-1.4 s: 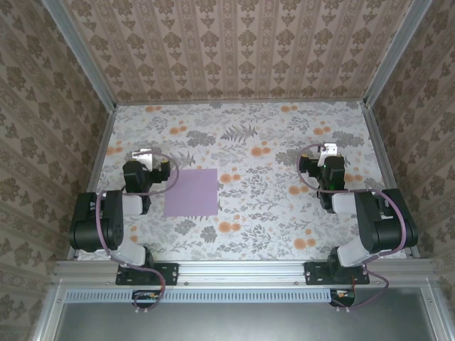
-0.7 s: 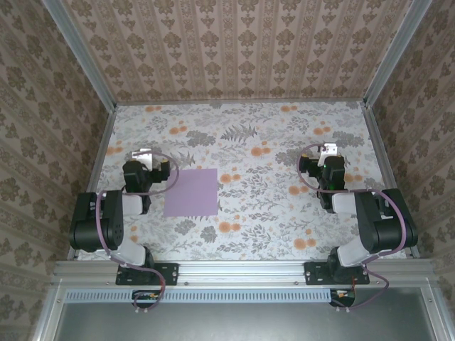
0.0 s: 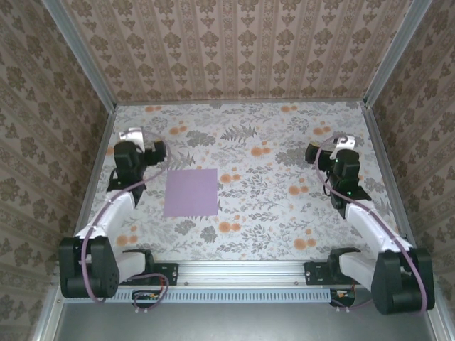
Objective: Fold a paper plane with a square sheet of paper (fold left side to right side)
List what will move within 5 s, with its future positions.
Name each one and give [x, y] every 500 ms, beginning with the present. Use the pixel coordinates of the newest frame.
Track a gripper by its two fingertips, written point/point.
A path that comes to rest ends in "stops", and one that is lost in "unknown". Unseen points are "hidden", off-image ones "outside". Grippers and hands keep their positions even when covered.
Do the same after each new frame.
purple square paper: [191, 193] [192, 192] [192, 192] [197, 190] [226, 185] [239, 181] [242, 180] stops
robot's left gripper: [132, 144]/[158, 142] [189, 174]/[206, 178] [190, 194]/[198, 195] [199, 192]/[204, 193] [227, 187]/[232, 188] [243, 183]/[248, 184] [227, 164]/[237, 164] [216, 183]/[234, 181] [220, 189]/[236, 186] stops
robot's right gripper: [313, 145]/[338, 150] [296, 170]/[319, 178] [289, 178]/[312, 185] [288, 178]/[312, 185] [288, 178]/[312, 185] [289, 178]/[313, 185] [279, 168]/[303, 173] [260, 161]/[283, 164] [250, 163]/[273, 165] [246, 167]/[269, 168] [241, 175]/[262, 175]

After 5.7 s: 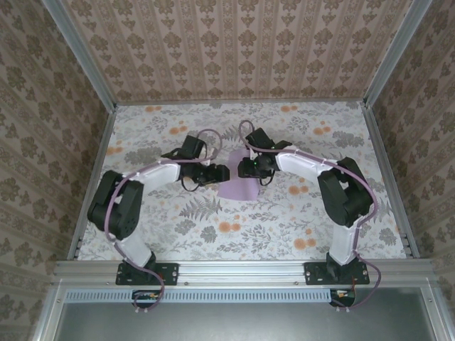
purple square paper: [241, 175] [245, 158] [235, 148] [232, 147] [235, 148] [237, 165] [235, 185] [234, 192] [234, 194] [238, 193] [243, 193]
robot's left gripper: [217, 181]/[229, 179] [199, 151]/[211, 150] [208, 143]/[214, 150] [218, 146]/[219, 147] [219, 147]/[219, 147] [222, 166]/[222, 166] [221, 188]/[221, 188] [219, 189]/[219, 189] [218, 192]/[220, 191] [222, 189]/[230, 185] [230, 190]/[238, 185]
robot's right gripper: [241, 175]/[250, 175] [236, 157]/[241, 157] [234, 150]/[236, 147] [235, 147]/[238, 145] [246, 146]/[254, 141] [257, 152]/[277, 149] [260, 169]/[275, 171] [259, 184]/[260, 184] [251, 191]/[251, 191] stops

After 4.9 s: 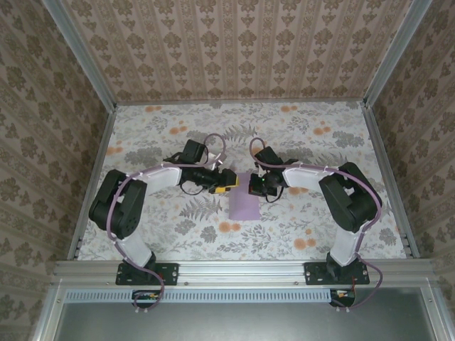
robot's left gripper: [230, 189]/[238, 185] [230, 190]/[239, 186] [232, 190]/[238, 187] [234, 190]/[237, 188] [234, 190]/[237, 188] [226, 192]/[235, 189] [229, 193]/[240, 190] [230, 196]/[241, 194] stops
robot's right gripper: [251, 193]/[251, 193] [250, 189]/[252, 190] [249, 180]/[257, 182] [242, 181]/[251, 185] [246, 186]/[246, 186] [250, 187]/[250, 187] [253, 190]/[253, 190] [254, 191]/[255, 192] [258, 187]/[268, 190] [276, 180]/[290, 186] [282, 181]/[296, 186]

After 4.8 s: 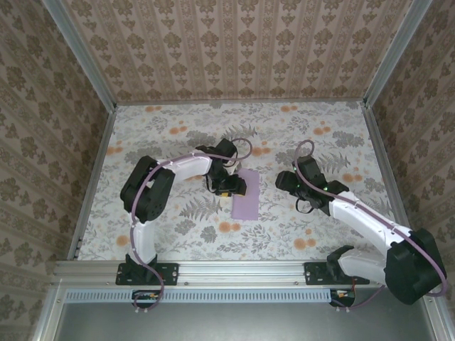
robot's right gripper: [281, 180]/[295, 185] [283, 181]/[298, 187] [284, 182]/[299, 188] [284, 182]/[299, 188] [284, 182]/[299, 188] [284, 183]/[300, 189] [285, 183]/[300, 189] [285, 183]/[300, 189] [284, 184]/[299, 190] [283, 185]/[299, 190] [273, 191]/[279, 193]

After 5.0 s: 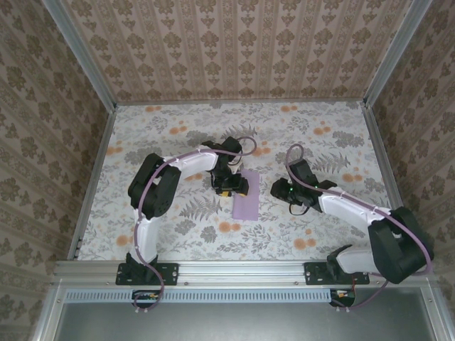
robot's left gripper: [231, 197]/[244, 197] [231, 197]/[244, 197] [231, 197]/[244, 197] [231, 197]/[244, 197] [231, 197]/[244, 197] [231, 197]/[244, 197] [231, 197]/[244, 197] [228, 193]/[243, 192] [243, 188]/[248, 187] [241, 196]/[244, 196] [238, 198]/[240, 198]
robot's right gripper: [274, 191]/[280, 193] [270, 192]/[276, 194] [269, 192]/[275, 194] [269, 190]/[275, 193] [265, 191]/[268, 192] [256, 194]/[257, 194] stops

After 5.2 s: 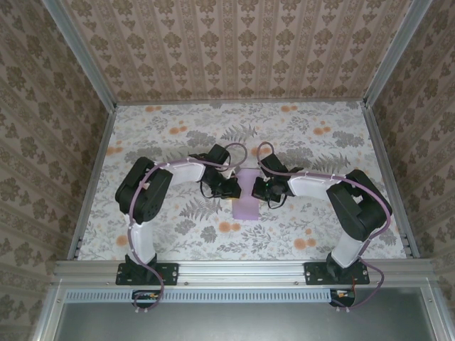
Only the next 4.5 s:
robot's left gripper: [236, 199]/[238, 198] [227, 196]/[229, 196] [241, 196]/[243, 196] [240, 199]/[243, 198] [240, 199]/[244, 199] [240, 199]/[244, 199] [241, 199]/[244, 199] [240, 203]/[244, 203] [237, 212]/[240, 212] [236, 218]/[239, 218]
robot's right gripper: [256, 196]/[256, 196] [257, 197]/[257, 197] [256, 197]/[256, 197] [256, 196]/[256, 196] [253, 189]/[253, 189] [246, 184]/[246, 184] stops

